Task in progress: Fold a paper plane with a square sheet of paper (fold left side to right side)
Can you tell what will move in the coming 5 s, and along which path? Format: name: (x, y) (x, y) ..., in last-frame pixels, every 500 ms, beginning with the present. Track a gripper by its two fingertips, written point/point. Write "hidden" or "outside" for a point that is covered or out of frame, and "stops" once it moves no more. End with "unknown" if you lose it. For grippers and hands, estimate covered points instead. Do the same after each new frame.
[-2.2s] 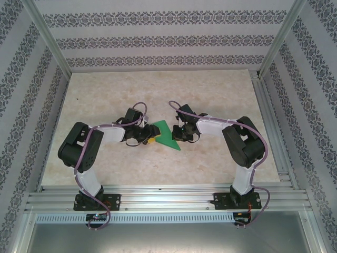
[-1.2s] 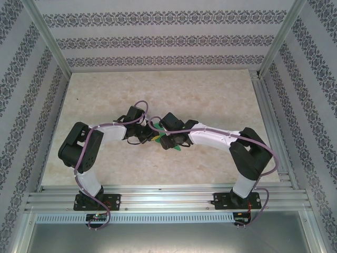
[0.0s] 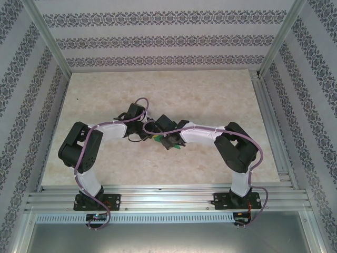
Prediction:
robot's left gripper: (160, 133)/(161, 133) (143, 127)/(152, 119) (148, 141)/(152, 138) (160, 140)/(162, 138) (160, 142)/(161, 141) stops
robot's right gripper: (169, 141)/(170, 141) (171, 141)/(171, 141) (170, 149)/(170, 149) (169, 150)/(169, 150) (168, 149)/(171, 149) (167, 144)/(170, 144) (167, 146)/(167, 146) (169, 146)/(170, 146) (170, 145)/(173, 145) (170, 144)/(172, 144) (169, 144)/(169, 144)

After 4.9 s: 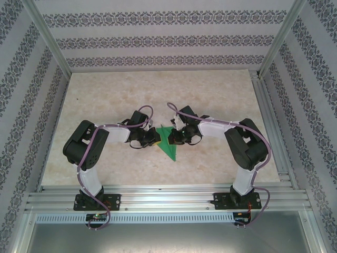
robot's right gripper: (169, 144)/(169, 144) (168, 144)/(169, 144) (172, 141)/(173, 142) (170, 139)/(173, 140) (164, 138)/(168, 139) (164, 144)/(170, 142) (164, 146)/(170, 143) (160, 147)/(167, 144) (163, 145)/(164, 144) (162, 143)/(165, 142) (161, 140)/(164, 139)

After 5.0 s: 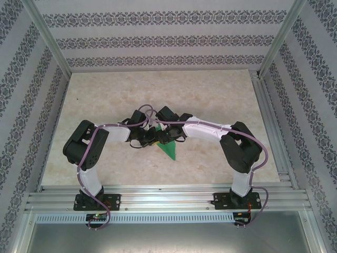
robot's left gripper: (160, 141)/(160, 141) (160, 141)/(160, 141) (160, 141)/(160, 141) (160, 141)/(160, 141) (159, 141)/(160, 141) (159, 141)/(160, 141) (159, 141)/(160, 141) (157, 131)/(160, 129) (165, 134)/(166, 133) (168, 134)/(169, 134) (165, 137)/(166, 136)
robot's right gripper: (161, 140)/(164, 139) (165, 138)/(165, 138) (166, 139)/(166, 139) (169, 138)/(169, 138) stops

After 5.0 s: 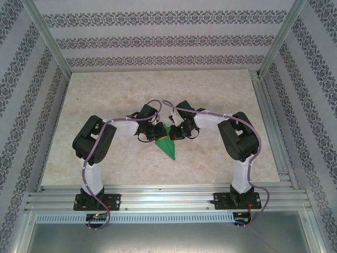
robot's left gripper: (165, 137)/(166, 136) (165, 137)/(166, 137) (165, 137)/(166, 137) (165, 137)/(166, 137) (165, 137)/(166, 137) (165, 137)/(166, 137) (164, 137)/(166, 136) (158, 126)/(159, 125) (168, 141)/(168, 141) (169, 142)/(169, 142) (166, 138)/(166, 138)
robot's right gripper: (170, 140)/(170, 140) (171, 132)/(176, 132) (167, 147)/(169, 147) (167, 148)/(169, 148) stops

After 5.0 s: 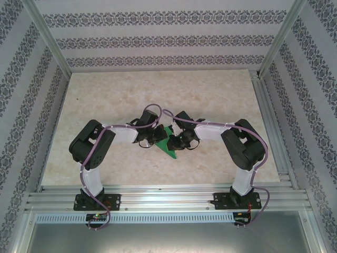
robot's left gripper: (166, 137)/(166, 137) (160, 129)/(161, 128) (146, 114)/(147, 114) (166, 129)/(166, 129) (168, 135)/(168, 135) stops
robot's right gripper: (169, 150)/(170, 150) (168, 148)/(170, 148) (168, 149)/(170, 149) (168, 148)/(170, 148) (168, 148)/(170, 148) (167, 148)/(169, 148) (168, 152)/(171, 152) (171, 155)/(173, 155) (176, 161)/(178, 161) (170, 150)/(172, 150) (171, 153)/(173, 153)

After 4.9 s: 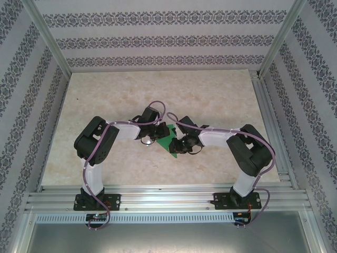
green paper sheet: (166, 139) (167, 138) (167, 137) (167, 134) (169, 130) (169, 127) (168, 126) (166, 125) (166, 124) (166, 121) (166, 121)
robot's left gripper: (168, 134)/(169, 134) (168, 134)/(170, 133) (160, 109)/(167, 106) (142, 137)/(149, 132) (142, 137)/(150, 132) (153, 123)/(158, 117) (162, 121)/(166, 117) (165, 119)/(167, 116) (166, 118)/(166, 118) (166, 115)/(167, 115) (167, 114)/(167, 114)
robot's right gripper: (170, 152)/(172, 153) (178, 158)/(181, 158) (175, 134)/(181, 136) (171, 135)/(174, 137) (171, 133)/(171, 133) (173, 124)/(173, 124) (172, 122)/(172, 122) (171, 123)/(171, 123) (173, 122)/(175, 123) (172, 133)/(178, 138) (167, 133)/(168, 134)

